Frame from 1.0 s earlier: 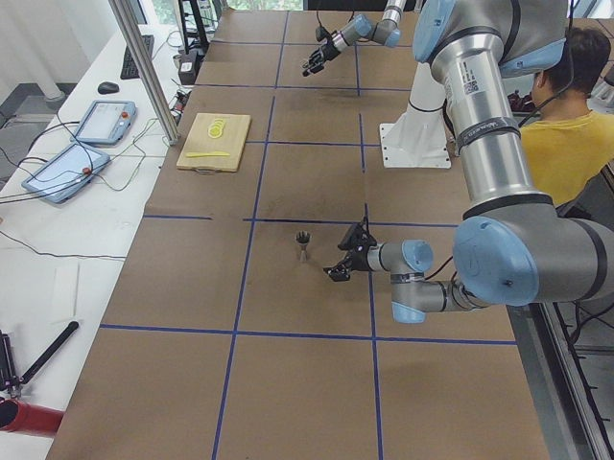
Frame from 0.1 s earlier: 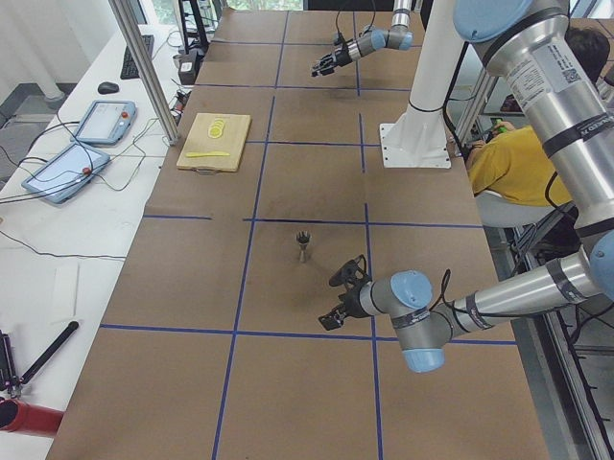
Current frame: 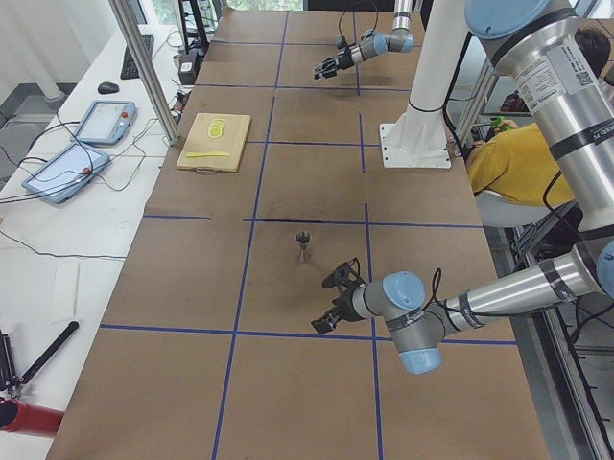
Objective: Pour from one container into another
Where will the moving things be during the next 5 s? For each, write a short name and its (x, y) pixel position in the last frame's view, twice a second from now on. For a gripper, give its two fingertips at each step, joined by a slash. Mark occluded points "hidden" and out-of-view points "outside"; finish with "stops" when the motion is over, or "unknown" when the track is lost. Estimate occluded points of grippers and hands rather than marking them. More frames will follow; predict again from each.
robot's left gripper: (315, 323)/(335, 304) (305, 325)/(326, 306) (304, 321)/(324, 303) (305, 319)/(326, 301) (305, 317)/(326, 299) (305, 316)/(326, 298) (306, 318)/(327, 299) (309, 324)/(327, 302) (299, 336)/(314, 310) (301, 316)/(313, 286) (293, 316)/(307, 287)
robot's right gripper: (313, 75)/(313, 70) (317, 81)/(317, 76) (317, 82)/(317, 77) (318, 83)/(317, 78) (319, 84)/(318, 76) (324, 78)/(323, 69) (334, 71)/(330, 62) (325, 58)/(322, 49) (309, 33)/(307, 25) (305, 12)/(302, 4) (308, 13)/(306, 5)

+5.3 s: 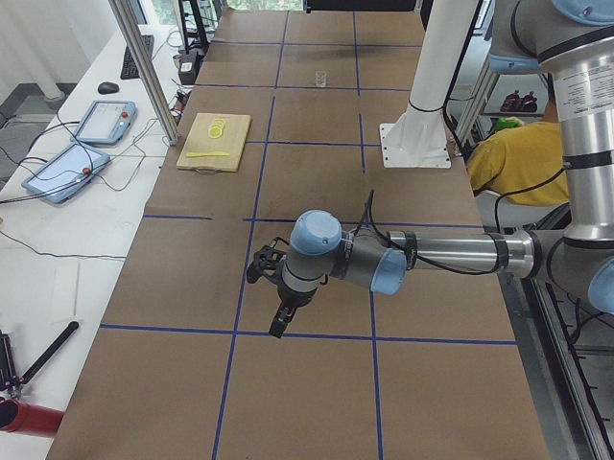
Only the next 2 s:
robot's left gripper: (280, 331)/(296, 301) (281, 346)/(293, 312) (284, 345)/(297, 311) (282, 336)/(297, 303) (283, 336)/(298, 304)

